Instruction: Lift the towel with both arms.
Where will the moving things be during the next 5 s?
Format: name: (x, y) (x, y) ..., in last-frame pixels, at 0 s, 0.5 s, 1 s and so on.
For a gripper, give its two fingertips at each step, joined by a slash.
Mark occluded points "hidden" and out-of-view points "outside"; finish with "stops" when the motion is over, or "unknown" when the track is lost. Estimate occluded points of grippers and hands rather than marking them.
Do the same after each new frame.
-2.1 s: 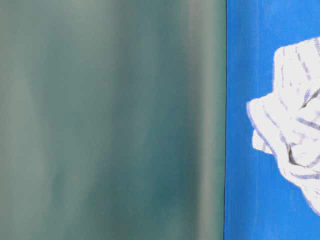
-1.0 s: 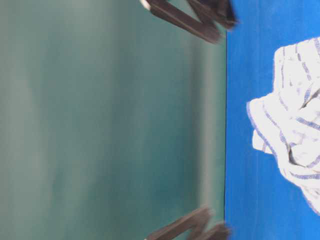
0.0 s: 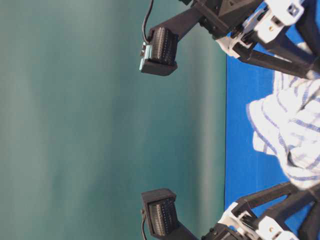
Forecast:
white towel with blue stripes: (297, 124) (285, 126) (223, 129) (120, 144) (143, 143) (196, 140) (298, 122) (298, 122) (298, 122) (299, 124) (301, 127)
left gripper: (302, 185)/(319, 190) (292, 185)/(295, 189) (177, 195)/(180, 198) (36, 218)/(38, 221) (11, 219)/(14, 223) (6, 216)/(11, 222) (31, 213)/(38, 218) (159, 193)/(174, 199) (275, 183)/(290, 197) (319, 191)/(319, 207) (319, 200)/(319, 204)
right gripper: (311, 76)/(319, 69) (288, 77)/(294, 74) (170, 89)/(174, 86) (34, 84)/(38, 81) (10, 84)/(15, 79) (9, 85)/(15, 79) (29, 84)/(36, 79) (148, 84)/(160, 78) (273, 88)/(285, 79) (319, 91)/(319, 83) (319, 92)/(319, 89)

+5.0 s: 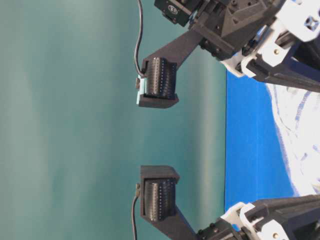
white towel with blue stripes: (301, 127) (300, 132) (163, 137) (56, 138) (55, 140) (213, 133) (289, 145) (289, 145) (289, 146) (290, 149) (291, 151)
left gripper: (319, 200)/(319, 204) (308, 201)/(313, 205) (118, 214)/(123, 218) outside outside outside (70, 216)/(76, 223) (165, 218)/(171, 226) outside outside (318, 238)/(319, 239)
right gripper: (319, 92)/(319, 89) (305, 97)/(310, 93) (107, 97)/(112, 93) outside outside outside outside (212, 92)/(227, 86) (297, 101)/(319, 98) (307, 106)/(319, 103) (317, 111)/(319, 108)

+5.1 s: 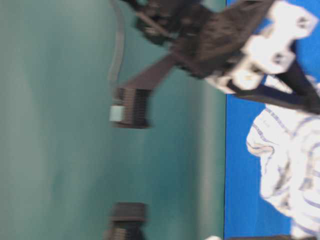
white towel with blue stripes: (291, 151) (201, 157) (131, 157) (137, 152) (208, 150) (279, 148) (291, 148) (291, 148) (291, 148) (292, 148) (289, 151)
left gripper: (318, 238)/(319, 239) (132, 235)/(135, 237) (23, 233)/(27, 236) outside outside (1, 224)/(7, 229) outside outside outside outside outside
right gripper: (318, 112)/(319, 109) (138, 102)/(141, 98) (31, 96)/(35, 92) outside outside outside outside outside (319, 142)/(319, 141) (319, 150)/(319, 151) (293, 145)/(295, 143)

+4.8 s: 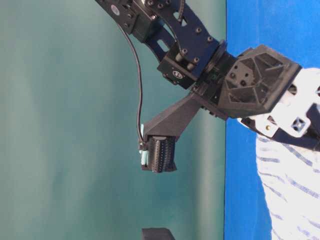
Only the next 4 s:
white towel with blue stripes: (293, 149) (284, 154) (171, 158) (92, 130) (80, 126) (210, 111) (288, 103) stops
left gripper: outside outside (77, 238)/(81, 239) outside outside outside outside (127, 179)/(137, 186) (191, 168)/(208, 180)
right gripper: (319, 154)/(319, 152) (259, 134)/(263, 130) (75, 105)/(79, 101) outside outside outside outside (113, 71)/(120, 64) (191, 57)/(198, 51)

